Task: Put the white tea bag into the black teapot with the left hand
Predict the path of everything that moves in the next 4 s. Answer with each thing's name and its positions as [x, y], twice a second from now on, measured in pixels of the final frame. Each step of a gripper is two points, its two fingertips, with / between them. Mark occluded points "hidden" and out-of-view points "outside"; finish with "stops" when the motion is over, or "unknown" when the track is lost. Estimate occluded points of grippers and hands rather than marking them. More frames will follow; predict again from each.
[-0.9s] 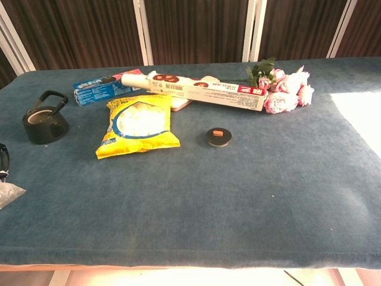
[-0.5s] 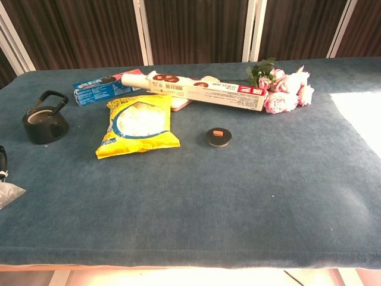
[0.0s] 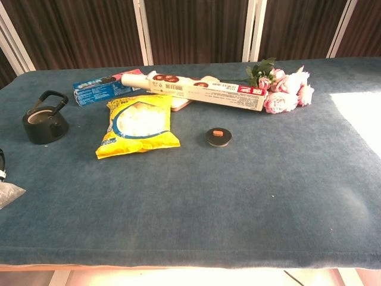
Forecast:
white tea bag: [8, 193] [8, 193] [8, 193] [11, 183] [25, 137] [34, 111] [36, 116] [38, 120] [42, 124]
left gripper: [1, 181]/[0, 178] [0, 180]/[0, 178] [0, 168]/[0, 167] [2, 143]/[0, 141] outside outside [3, 72]/[1, 70] [9, 103]/[7, 104] [32, 121]/[15, 156]

